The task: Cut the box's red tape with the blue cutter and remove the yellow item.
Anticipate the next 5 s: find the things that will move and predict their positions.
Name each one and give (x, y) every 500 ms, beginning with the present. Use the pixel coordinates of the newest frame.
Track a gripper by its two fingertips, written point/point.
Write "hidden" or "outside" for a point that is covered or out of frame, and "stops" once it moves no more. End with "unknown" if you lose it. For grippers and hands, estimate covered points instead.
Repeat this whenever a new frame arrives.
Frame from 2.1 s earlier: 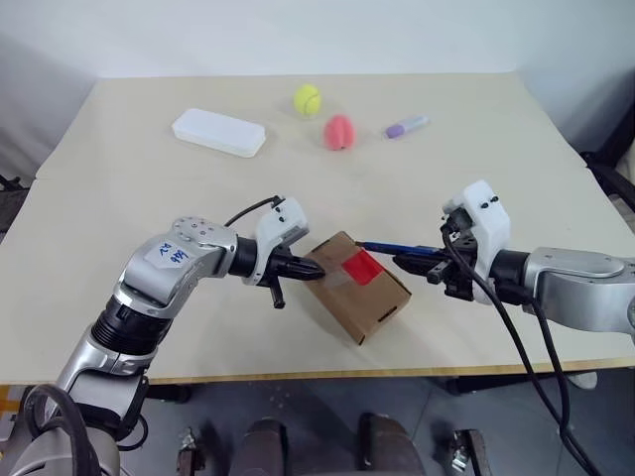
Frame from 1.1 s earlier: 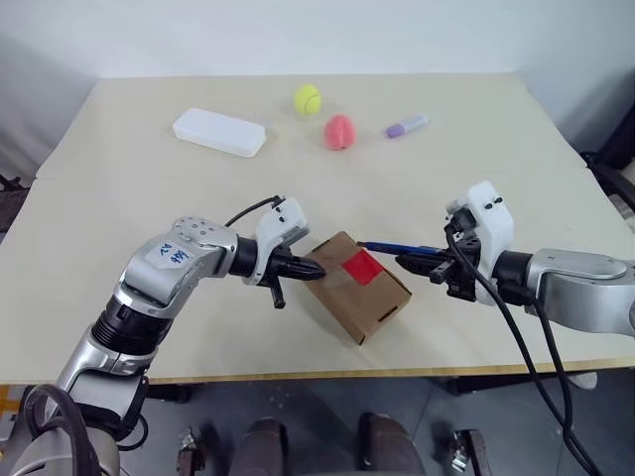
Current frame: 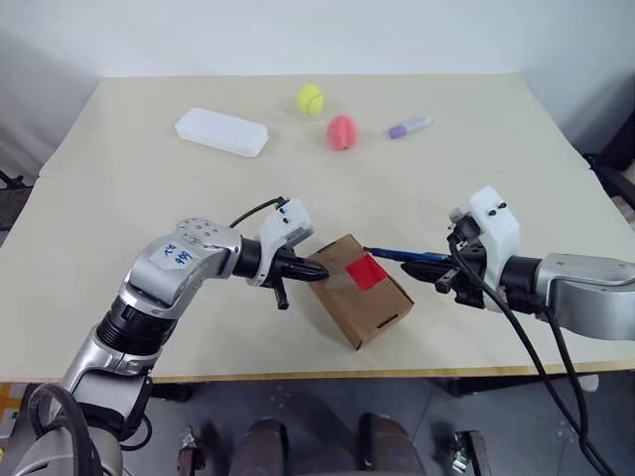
blue cutter: (409, 257) (409, 261) (414, 264) (412, 263) (411, 268) (409, 275) (425, 258) (425, 265) (420, 267) (423, 274) (443, 299)
left gripper: (329, 276)/(327, 272) (338, 278)/(336, 274) (343, 279)/(341, 275) (352, 280)/(350, 276) (353, 280)/(351, 276) (354, 281)/(352, 277) (355, 281)/(353, 277) stops
right gripper: (401, 267)/(404, 263) (399, 272)/(402, 268) (405, 275)/(408, 271) (401, 275)/(404, 271) (401, 282)/(404, 278) (402, 291)/(405, 287) (417, 274)/(420, 270) (417, 281)/(420, 277) (412, 283)/(415, 279) (415, 290)/(418, 286) (439, 321)/(442, 317)

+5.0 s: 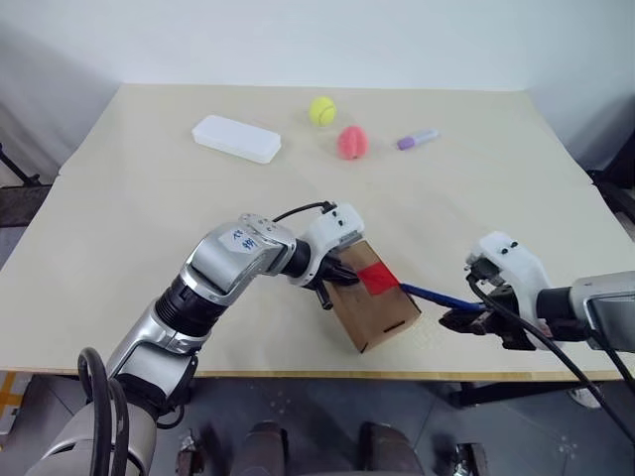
cardboard box with red tape: (367, 295) (367, 295) (374, 293) (366, 284) (357, 273) (347, 263) (347, 263) (346, 258) (340, 256) (334, 255) (326, 258)
blue cutter: (443, 299) (426, 283) (420, 243) (453, 236) (466, 248) (479, 260) (478, 262) (479, 263) (476, 260) (472, 257) hidden
left gripper: (359, 281)/(357, 277) (358, 281)/(356, 277) (364, 280)/(362, 276) (357, 269)/(355, 265) (348, 259)/(346, 255) (338, 249)/(336, 245) (339, 249)/(337, 245) (338, 243)/(336, 239) (311, 232)/(309, 229) (311, 279)/(309, 276) (304, 283)/(302, 279)
right gripper: (439, 321)/(442, 317) (419, 301)/(422, 297) (411, 261)/(415, 257) (443, 251)/(447, 247) (458, 261)/(463, 257) (473, 270)/(478, 266) (485, 270)/(499, 257) (476, 258)/(513, 228) (440, 218)/(462, 200) (382, 232)/(385, 229) (350, 241)/(353, 238)

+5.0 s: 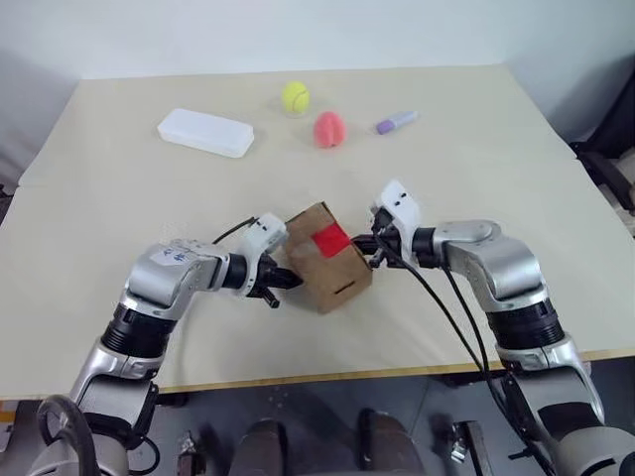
cardboard box with red tape: (326, 258) (310, 272) (315, 266) (315, 266) (319, 267) (326, 267) (326, 269) (322, 271) (322, 271) (327, 271) (338, 251)
blue cutter: hidden (466, 254) (468, 255) (465, 254) hidden (465, 254) (464, 255) (453, 253) (450, 252) (455, 253) (460, 254)
left gripper: (304, 283)/(302, 279) (278, 277)/(277, 273) (268, 264)/(266, 261) (298, 237)/(296, 234) (306, 247)/(304, 244) (306, 251)/(304, 248) (307, 256)/(305, 253) (306, 259)/(304, 256) (309, 260)/(307, 256) (312, 259)/(310, 255) (314, 248)/(312, 244)
right gripper: (350, 241)/(353, 238) (342, 279)/(344, 275) (360, 256)/(365, 251) (340, 238)/(367, 212) (349, 253)/(374, 225) (360, 282)/(376, 260) (356, 282)/(360, 277) (336, 269)/(338, 266) (335, 269)/(336, 265) (343, 271)/(344, 267) (353, 229)/(355, 225)

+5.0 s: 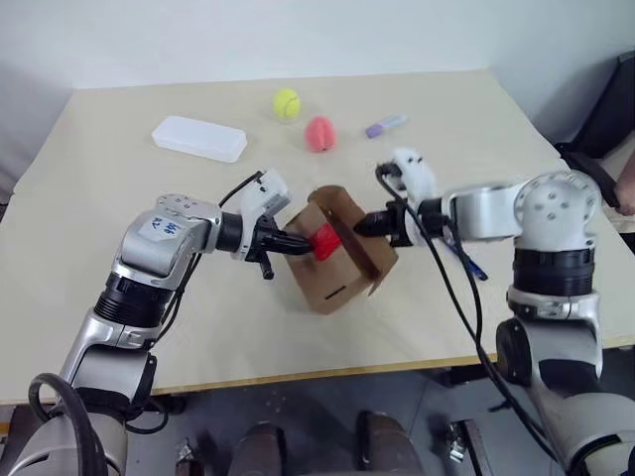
cardboard box with red tape: (338, 251) (344, 234) (342, 246) (344, 250) (347, 254) (348, 257) (359, 245) (358, 243) (349, 235) (351, 244) (352, 252)
blue cutter: (460, 254) (460, 253) (462, 252) (466, 253) (470, 255) (475, 258) (471, 256) (468, 255) (463, 253) (474, 257) hidden
yellow and white plush toy: hidden hidden (330, 264) (329, 258) (328, 253) (342, 251) (334, 240) (331, 238) (316, 239) (311, 248) (320, 243)
left gripper: (314, 248)/(312, 244) (307, 251)/(305, 248) (305, 208)/(303, 205) (300, 234)/(298, 230) (296, 259)/(294, 256) (296, 279)/(294, 275) (276, 238)/(274, 235) (328, 239)/(326, 235) (311, 255)/(310, 251) (294, 284)/(292, 280) (301, 279)/(300, 274)
right gripper: (353, 229)/(355, 225) (361, 206)/(363, 202) (365, 219)/(367, 215) (370, 226)/(372, 222) (374, 233)/(376, 229) (376, 239)/(378, 235) (385, 226)/(387, 222) (382, 226)/(384, 222) (380, 205)/(382, 201) (391, 213)/(393, 209) (384, 244)/(386, 241)

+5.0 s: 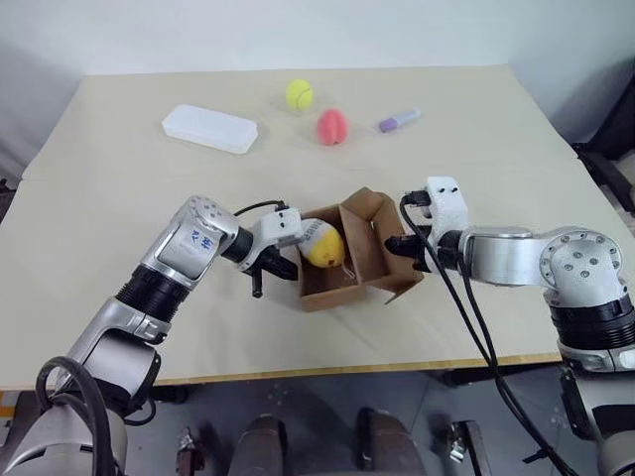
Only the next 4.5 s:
cardboard box with red tape: (352, 252) (369, 247) (375, 248) (377, 258) (376, 262) (376, 263) (374, 267) stops
yellow and white plush toy: (320, 243) (321, 245) (327, 245) (330, 249) (333, 240) (299, 221) (202, 212) (169, 220) (183, 218) (183, 202)
left gripper: (301, 279)/(300, 274) (280, 285)/(274, 262) (292, 240)/(281, 204) (318, 261)/(318, 231) (330, 249)/(330, 228) (297, 225)/(295, 210) (204, 217)/(200, 207) (170, 229)/(155, 216) (179, 248)/(143, 225) (199, 275)/(168, 242)
right gripper: (384, 244)/(386, 241) (396, 235)/(433, 216) (456, 245)/(487, 209) (451, 275)/(482, 230) (451, 285)/(482, 236) (463, 283)/(486, 229) (497, 271)/(502, 217) (514, 247)/(514, 197) (510, 258)/(510, 210) (514, 274)/(515, 227)

